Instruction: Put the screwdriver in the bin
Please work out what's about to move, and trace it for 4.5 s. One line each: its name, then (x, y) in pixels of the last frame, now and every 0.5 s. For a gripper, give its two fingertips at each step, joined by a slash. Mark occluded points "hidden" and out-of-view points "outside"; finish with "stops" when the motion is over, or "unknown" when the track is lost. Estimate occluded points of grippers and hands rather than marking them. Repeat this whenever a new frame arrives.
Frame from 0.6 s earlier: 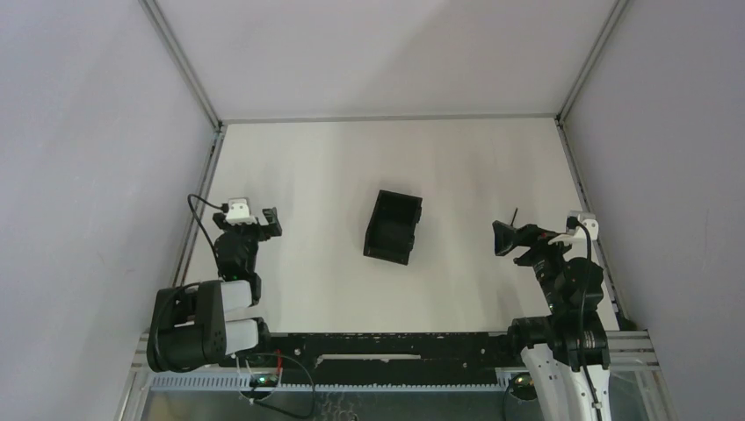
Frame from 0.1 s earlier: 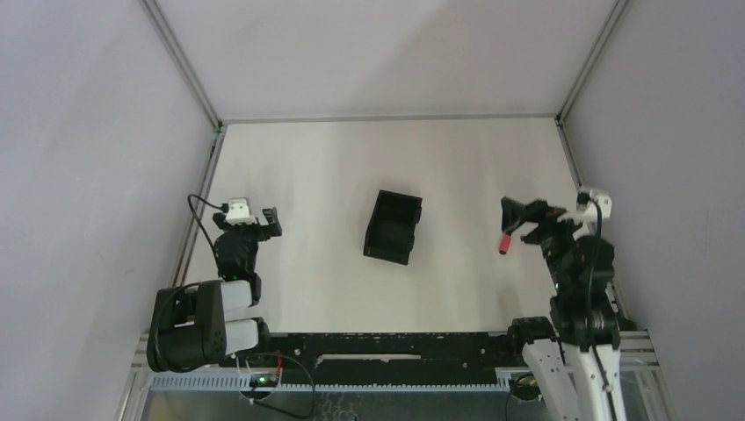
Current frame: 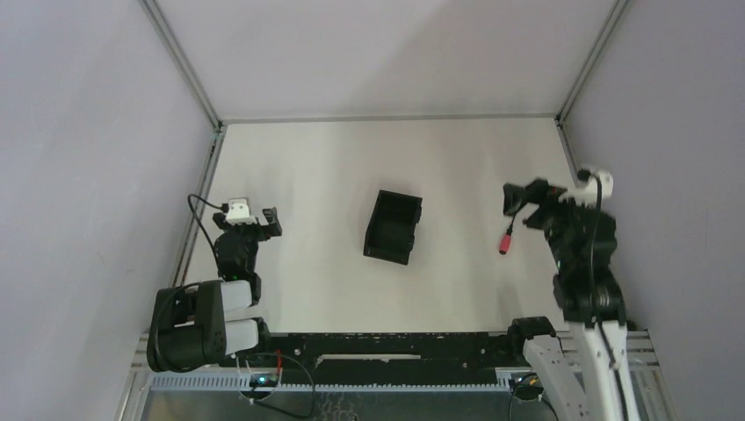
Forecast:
red-handled screwdriver: (509, 233) (509, 233) (509, 232) (506, 230) (471, 219) (421, 223) (393, 229) stops
right gripper: (508, 214)/(525, 223) (503, 223)/(520, 231) (499, 231)/(515, 237) (501, 231)/(508, 233) (466, 219)/(473, 220) (417, 223)/(424, 222) (388, 224)/(400, 222) (389, 213)/(410, 210) (419, 212)/(439, 210) (456, 234)/(476, 235)

